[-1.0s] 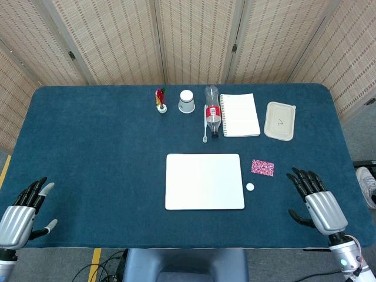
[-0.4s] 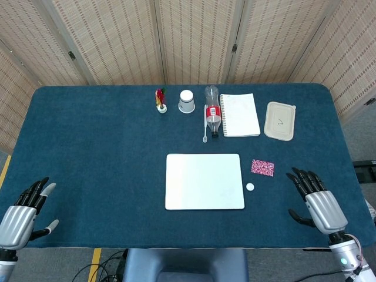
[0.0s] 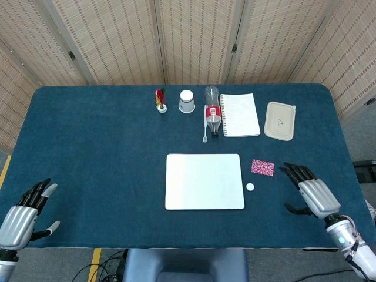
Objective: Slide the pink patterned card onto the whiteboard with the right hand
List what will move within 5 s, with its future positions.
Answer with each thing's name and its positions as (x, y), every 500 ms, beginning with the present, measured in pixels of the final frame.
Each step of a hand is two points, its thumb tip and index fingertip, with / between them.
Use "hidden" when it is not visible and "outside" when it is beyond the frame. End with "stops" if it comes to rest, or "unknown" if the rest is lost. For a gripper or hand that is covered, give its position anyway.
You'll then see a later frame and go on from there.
pink patterned card: (263, 168) (263, 168) (263, 168) (263, 168) (263, 168) (263, 168) (263, 168) (262, 167) (258, 166) (237, 166) (223, 170)
left robot hand: (59, 222)/(56, 184) (57, 224)/(53, 186) (56, 221)/(51, 183) (54, 222)/(50, 182) (53, 221)/(49, 181) (53, 219)/(49, 180) (53, 219)/(48, 180) (53, 219)/(49, 180) (54, 219)/(49, 180) (52, 220)/(47, 180) (48, 220)/(42, 180)
right robot hand: (285, 204)/(279, 168) (283, 182)/(278, 155) (276, 174)/(276, 152) (271, 176)/(270, 155) (265, 175)/(264, 155) (263, 177)/(263, 158) (263, 176)/(263, 159) (263, 176)/(261, 159) (261, 173)/(258, 159) (240, 174)/(236, 158) (227, 178)/(221, 158)

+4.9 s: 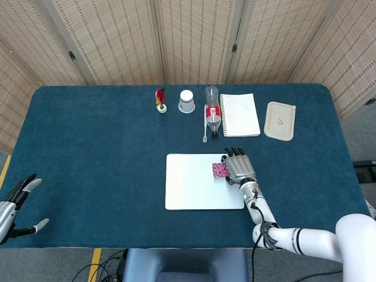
small white round magnet: hidden hidden (250, 187) (250, 187) (250, 187) (250, 187) (251, 187) (249, 183) (236, 175) (224, 172) (224, 173)
right robot hand: (227, 177)/(222, 160) (231, 182)/(224, 155) (250, 190)/(244, 170) (253, 192)/(248, 175) (250, 194)/(246, 177) (250, 193)/(246, 179) (250, 193)/(247, 181) (248, 189)/(245, 177) (235, 180)/(232, 168) (223, 177)/(219, 163) (228, 181)/(220, 154)

